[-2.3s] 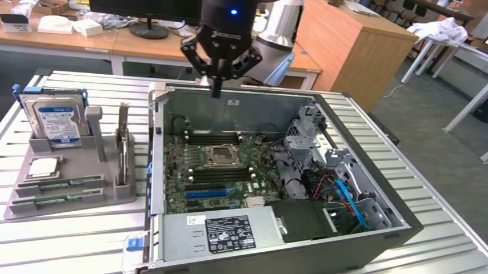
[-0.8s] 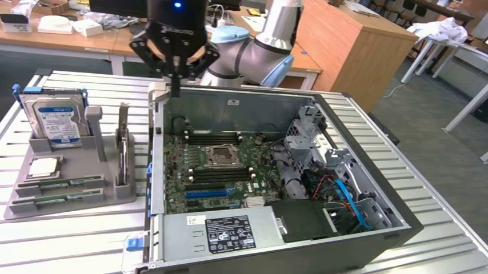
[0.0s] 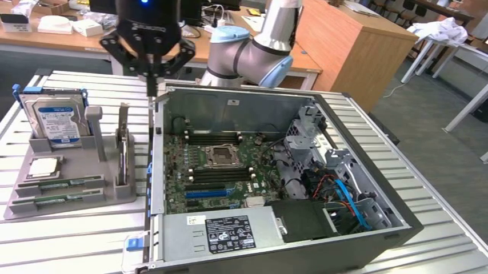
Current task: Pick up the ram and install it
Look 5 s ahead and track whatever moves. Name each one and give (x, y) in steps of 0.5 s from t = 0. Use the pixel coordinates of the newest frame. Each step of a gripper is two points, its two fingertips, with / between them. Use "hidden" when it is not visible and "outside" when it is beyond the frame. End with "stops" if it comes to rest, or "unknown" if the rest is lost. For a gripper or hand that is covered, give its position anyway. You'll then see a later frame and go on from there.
gripper: (152, 93)/(152, 93) (138, 93)/(138, 93) (124, 94)/(124, 94) (117, 98)/(117, 98) (116, 103)/(116, 103) (120, 107)/(119, 107) (134, 108)/(133, 108) (147, 109)/(147, 109) (144, 111)/(144, 111) (128, 113)/(128, 113) (112, 114)/(112, 114)

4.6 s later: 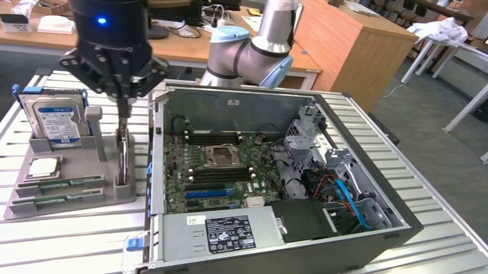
gripper: (125, 114)/(125, 114) (108, 114)/(108, 114) (92, 115)/(92, 115) (75, 115)/(74, 115) (57, 115)/(57, 115) (44, 114)/(44, 114) (44, 114)/(44, 114) (44, 113)/(44, 113) (45, 110)/(45, 110) stops

